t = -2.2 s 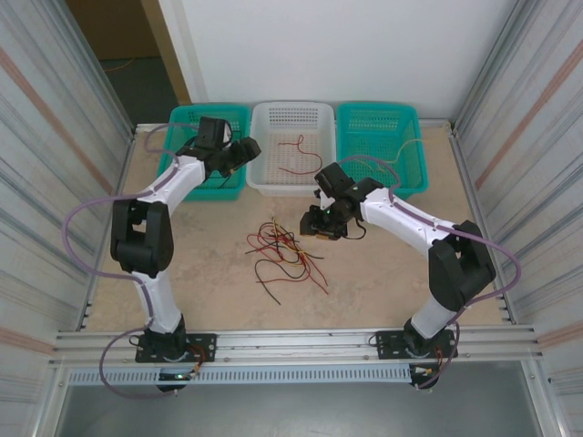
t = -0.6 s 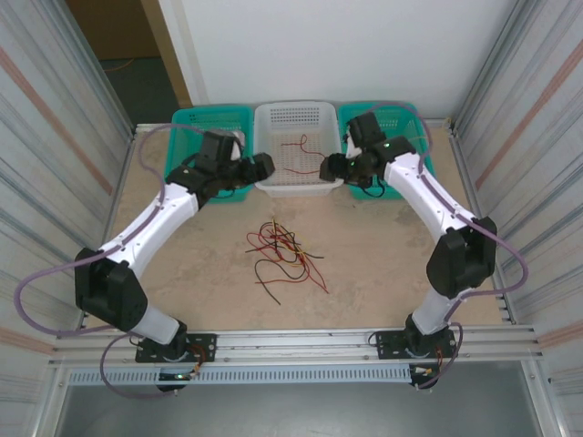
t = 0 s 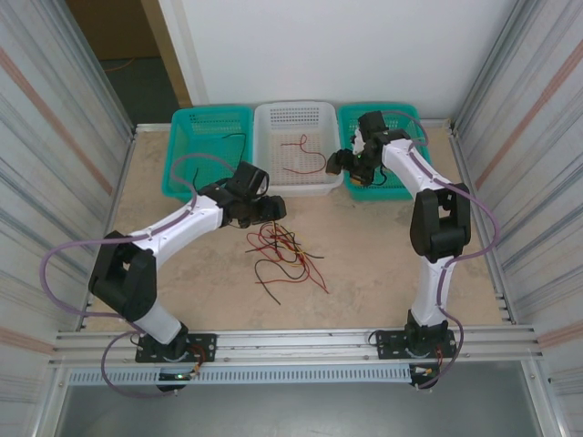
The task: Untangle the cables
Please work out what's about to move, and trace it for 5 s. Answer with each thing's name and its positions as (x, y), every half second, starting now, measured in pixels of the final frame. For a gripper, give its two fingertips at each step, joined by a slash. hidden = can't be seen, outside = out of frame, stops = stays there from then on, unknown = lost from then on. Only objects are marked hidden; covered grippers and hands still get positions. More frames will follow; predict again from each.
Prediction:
long yellow cable: (284, 244) (284, 244) (285, 244) (285, 244) (286, 244) (283, 230) (280, 217) (279, 202) (291, 184) (300, 168) (300, 160)
long red cable: (284, 256) (284, 256) (284, 256) (285, 256) (285, 256) (289, 262) (293, 268) (296, 273) stops
red cable: (288, 259) (288, 259) (288, 259) (288, 260) (289, 260) (289, 268) (290, 275) (291, 280) stops
short black cable: (282, 247) (282, 247) (283, 247) (283, 248) (283, 249) (282, 253) (281, 258) (281, 261) (283, 258) (285, 255) (284, 252)
long black cable: (279, 265) (279, 265) (279, 265) (279, 265) (279, 266) (284, 271) (289, 276) (293, 280) stops
robot's left gripper: (259, 217)/(281, 213) (260, 221)/(280, 216) (274, 219)/(280, 217) (269, 221)/(282, 218) (275, 222)/(286, 220) (269, 234)/(280, 230) (252, 215)/(273, 209) (226, 192)/(258, 191) (229, 178)/(259, 181) (242, 185)/(267, 188) (267, 202)/(285, 202)
robot's right gripper: (329, 173)/(349, 180) (329, 171)/(348, 178) (310, 206)/(329, 207) (299, 246)/(311, 245) (294, 234)/(295, 234) (296, 187)/(296, 186) (304, 161)/(305, 160) (310, 157)/(310, 157) (325, 152)/(325, 152) (340, 136)/(340, 136) (339, 132)/(340, 132)

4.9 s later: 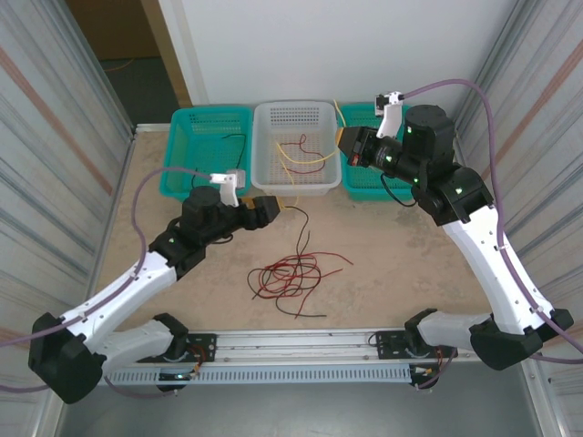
short yellow cable: (371, 167) (371, 167) (371, 167) (371, 167) (371, 167) (371, 167) (371, 167) (372, 170) (375, 176) stops
long yellow cable: (301, 160) (306, 161) (339, 165) (352, 123) (365, 81) (371, 100) (377, 111) (383, 127) (385, 143) stops
short black cable: (284, 252) (283, 252) (276, 248) (274, 254) (273, 260) stops
robot's left gripper: (261, 201)/(280, 201) (275, 203)/(280, 202) (234, 221)/(234, 221) (226, 219)/(229, 211) (237, 224)/(252, 211) (238, 235)/(257, 228) (236, 239)/(256, 233) (234, 241)/(256, 234) (232, 243)/(254, 236) (233, 260)/(254, 252) (238, 266)/(257, 255)
robot's right gripper: (340, 133)/(340, 133) (339, 130)/(340, 131) (391, 122)/(391, 122) (399, 117)/(400, 118) (427, 51)/(428, 51) (410, 87)/(410, 87) (420, 84)/(421, 85) (405, 110)/(415, 115) (406, 126)/(417, 131) (326, 217)/(344, 217) (298, 257)/(315, 256)

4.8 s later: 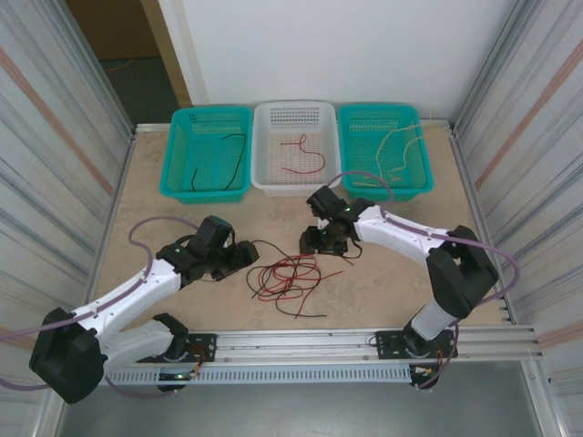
long red cable: (296, 273) (296, 273) (298, 259) (295, 248) (295, 250) (296, 239) (294, 218) (289, 211) (284, 204) (281, 200) (280, 197)
red cable: (291, 280) (291, 280) (295, 269) (299, 256) (299, 257) (302, 248) (306, 235) (304, 238) stops
short black cable: (272, 261) (272, 261) (274, 257) (277, 249) (277, 249) (274, 248) (271, 245) stops
long black cable: (293, 280) (293, 280) (293, 269) (303, 257) (303, 258) (303, 255) stops
robot's left gripper: (236, 267)/(255, 257) (240, 264)/(258, 253) (239, 262)/(257, 251) (241, 260)/(258, 250) (244, 255)/(260, 244) (249, 235)/(262, 229) (264, 205)/(276, 209) (280, 201)/(284, 203) (275, 187)/(275, 187) (270, 174)/(270, 174) (270, 174)/(271, 174)
robot's right gripper: (305, 250)/(322, 251) (310, 275)/(324, 274) (318, 247)/(319, 247) (308, 239)/(330, 237) (294, 250)/(302, 250) (288, 220)/(288, 220) (296, 180)/(297, 180) (294, 181)/(294, 181) (297, 186)/(322, 182) (277, 227)/(303, 221) (268, 214)/(278, 213)

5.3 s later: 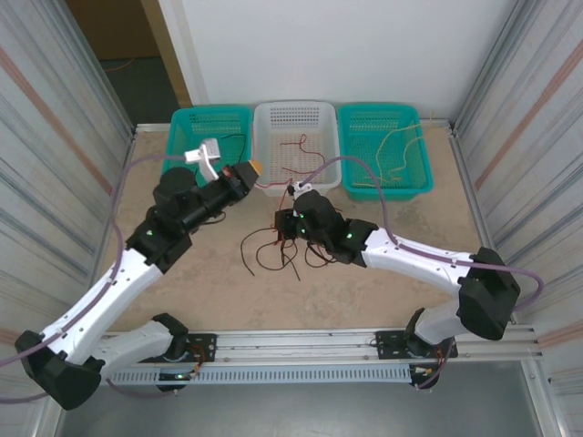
long red cable: (279, 192) (259, 195) (267, 170) (267, 166) (266, 157) (265, 149) (263, 153) (265, 154) (265, 151) (282, 130) (305, 91)
red cable: (301, 231) (310, 244) (310, 227) (311, 225) (318, 226) (322, 229) (307, 231) (303, 214) (304, 227) (293, 227) (282, 238)
short black cable: (271, 247) (278, 250) (304, 234) (307, 234) (321, 236) (329, 242) (302, 248) (297, 219) (304, 234) (299, 225) (298, 233)
long black cable: (305, 246) (315, 254) (317, 239) (317, 238) (330, 236) (339, 236) (319, 242) (310, 222) (314, 239) (307, 229) (309, 233)
robot's left gripper: (260, 166)/(260, 166) (209, 161)/(209, 161) (226, 196)/(242, 186) (279, 218)/(300, 214) (292, 211)/(311, 207) (302, 210)/(313, 208) (280, 222)/(297, 215) (282, 235)/(303, 237) (292, 214)/(316, 213) (285, 226)/(303, 222) (280, 234)/(292, 231)
robot's right gripper: (277, 215)/(278, 215) (297, 221)/(298, 221) (304, 186)/(305, 186) (304, 181)/(304, 181) (298, 170)/(299, 170) (299, 165)/(300, 165) (305, 164)/(306, 164) (307, 164)/(307, 164) (302, 166)/(303, 166) (327, 129)/(327, 129) (350, 105)/(351, 105)

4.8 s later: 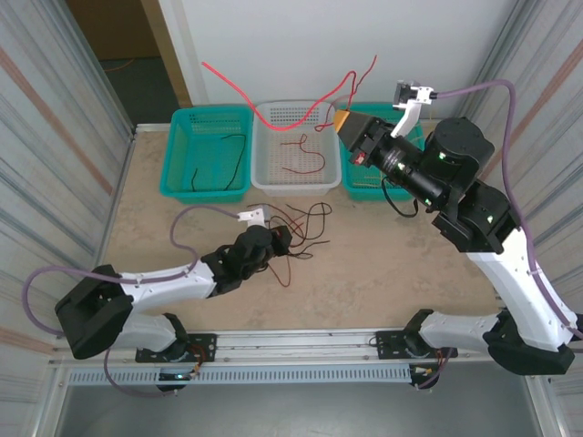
long red cable: (304, 104) (300, 80) (283, 93) (297, 112) (300, 127) (295, 137) (291, 148) stops
short black cable: (299, 231) (297, 235) (297, 235) (297, 235) (297, 235) (297, 235) (297, 235) (295, 225) (295, 202) (295, 185) (296, 175)
long black cable: (306, 230) (312, 235) (312, 235) (312, 235) (313, 235) (313, 235) (314, 236) (309, 232) (309, 237) (312, 242) (312, 242)
robot's left gripper: (288, 230)/(289, 229) (262, 233)/(278, 229) (232, 242)/(247, 237) (231, 250)/(246, 244) (229, 253)/(248, 245) (230, 250)/(248, 243) (239, 249)/(253, 243) (243, 244)/(257, 238) (270, 222)/(282, 222) (287, 204)/(301, 212) (283, 185)/(303, 210)
robot's right gripper: (341, 114)/(341, 114) (327, 107)/(328, 108) (301, 113)/(301, 113) (304, 122)/(305, 122) (302, 131)/(307, 139) (293, 128)/(307, 140) (298, 231)/(317, 231) (301, 232)/(302, 232) (300, 195)/(301, 195) (306, 159)/(307, 159) (303, 157)/(304, 158)

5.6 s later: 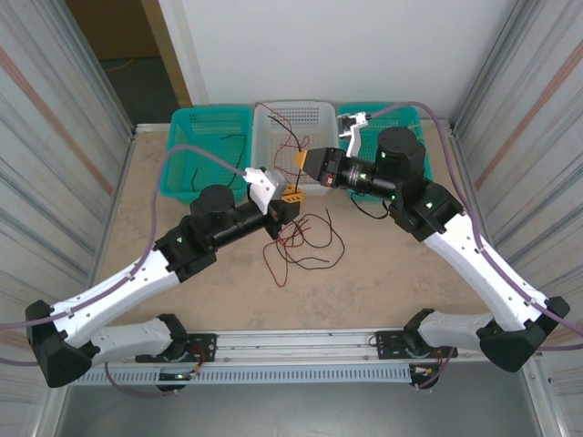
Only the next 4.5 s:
short black cable: (296, 164) (297, 175) (296, 186) (244, 157) (224, 152) (219, 170) stops
long black cable: (312, 242) (312, 242) (312, 242) (312, 242) (312, 242) (312, 242) (312, 242) (310, 239) (308, 235) (306, 230)
robot's left gripper: (301, 192)/(305, 197) (308, 202)/(308, 202) (312, 211)/(313, 211) (255, 151)/(256, 151) (236, 122)/(236, 122) (213, 128)/(233, 133) (246, 172)/(266, 178) (247, 241)/(260, 242) (250, 239)/(263, 238) (259, 234)/(273, 234)
robot's right gripper: (298, 157)/(298, 157) (302, 166)/(302, 166) (300, 171)/(300, 171) (315, 167)/(334, 170) (320, 190)/(338, 192) (336, 198)/(354, 203) (331, 221)/(350, 226) (330, 237)/(346, 240) (337, 252)/(345, 254) (338, 232)/(339, 232)

